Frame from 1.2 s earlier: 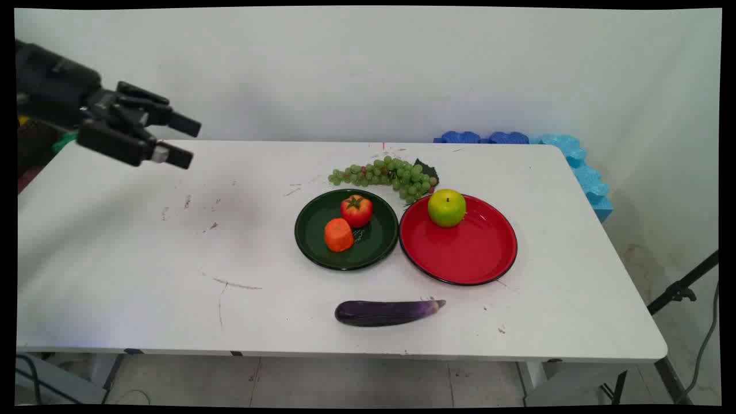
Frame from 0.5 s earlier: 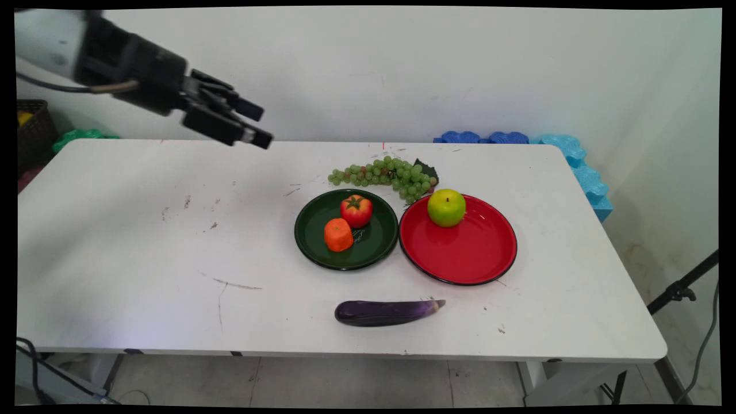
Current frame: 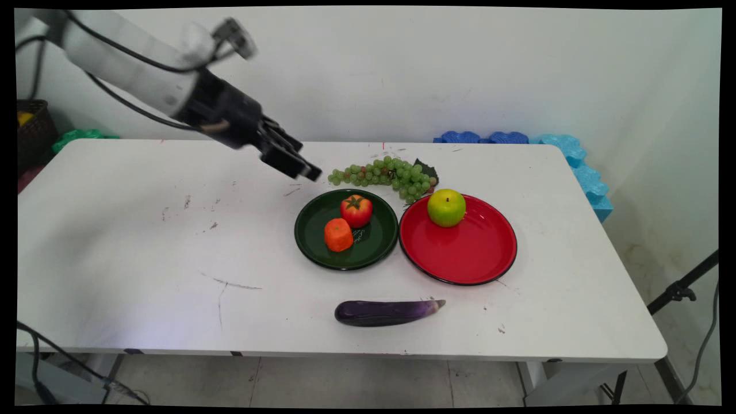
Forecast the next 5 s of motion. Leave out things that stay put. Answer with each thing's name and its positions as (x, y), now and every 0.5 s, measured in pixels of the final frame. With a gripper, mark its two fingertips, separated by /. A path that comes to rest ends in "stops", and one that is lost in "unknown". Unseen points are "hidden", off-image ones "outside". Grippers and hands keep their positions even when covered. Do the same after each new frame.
orange carrot piece: (338, 235) (338, 235) (338, 235) (338, 235) (338, 235) (338, 234) (339, 232) (354, 229) (369, 226) (383, 240) (389, 261)
black robot gripper: (319, 176)/(311, 166) (336, 207)/(331, 195) (347, 228)/(344, 215) (349, 234)/(344, 219) (350, 241)/(345, 224) (349, 240)/(344, 224) (349, 237)/(345, 223) (365, 234)/(360, 219) (381, 231)/(375, 215) (394, 246)/(388, 229) (398, 270)/(392, 252)

